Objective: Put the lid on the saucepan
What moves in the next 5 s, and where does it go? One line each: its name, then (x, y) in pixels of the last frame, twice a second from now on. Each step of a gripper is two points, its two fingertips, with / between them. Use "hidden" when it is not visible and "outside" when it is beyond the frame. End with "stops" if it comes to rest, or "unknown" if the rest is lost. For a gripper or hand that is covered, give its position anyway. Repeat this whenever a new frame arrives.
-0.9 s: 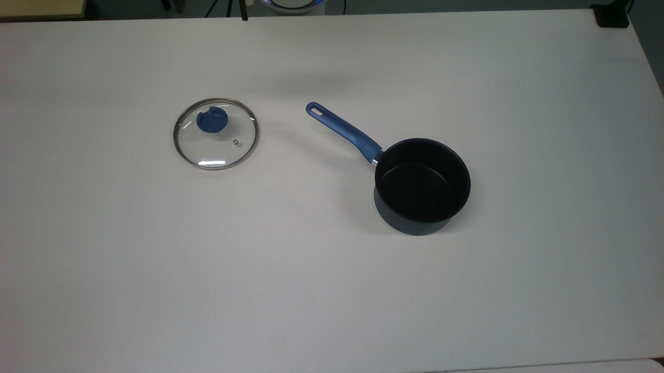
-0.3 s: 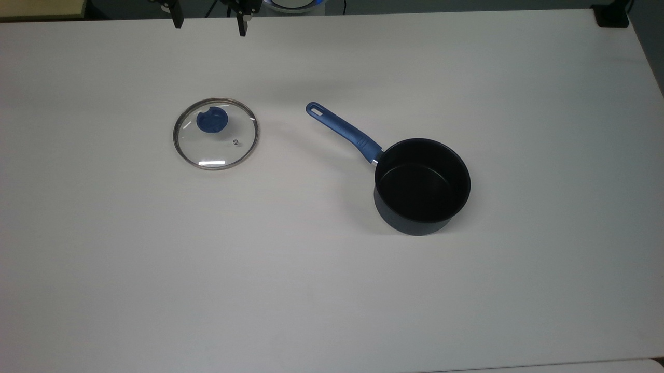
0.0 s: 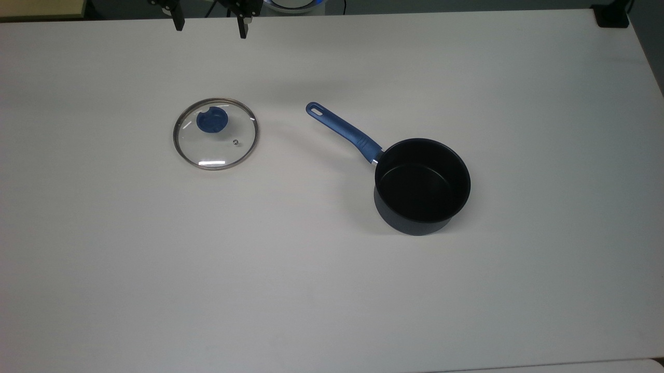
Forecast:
glass lid with blue knob: (216, 134) (216, 134) (216, 134) (216, 133) (218, 132) (211, 120) (287, 105) (389, 140) (434, 175) (432, 184) (427, 182)
black two-finger gripper: (179, 29)/(244, 37) (142, 36)/(207, 28) (141, 102)/(187, 80) (174, 122)/(216, 101) (204, 136)/(239, 118) (197, 125)/(229, 109) (271, 103)/(310, 93) (375, 137)/(416, 131) (421, 173)/(461, 167) (420, 183)/(459, 176) (408, 179)/(460, 171)

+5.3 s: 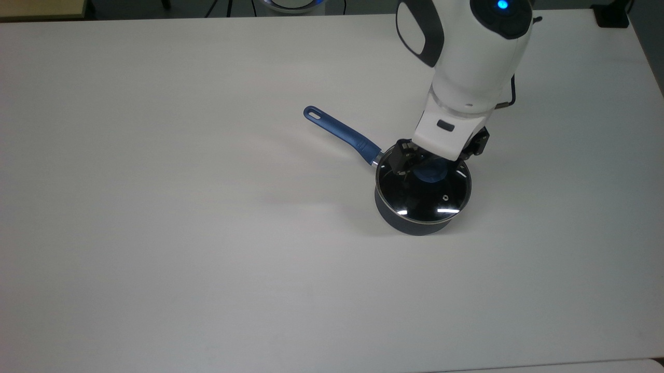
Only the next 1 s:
black two-finger gripper: (399, 176)/(462, 169) (365, 104)/(428, 98) outside

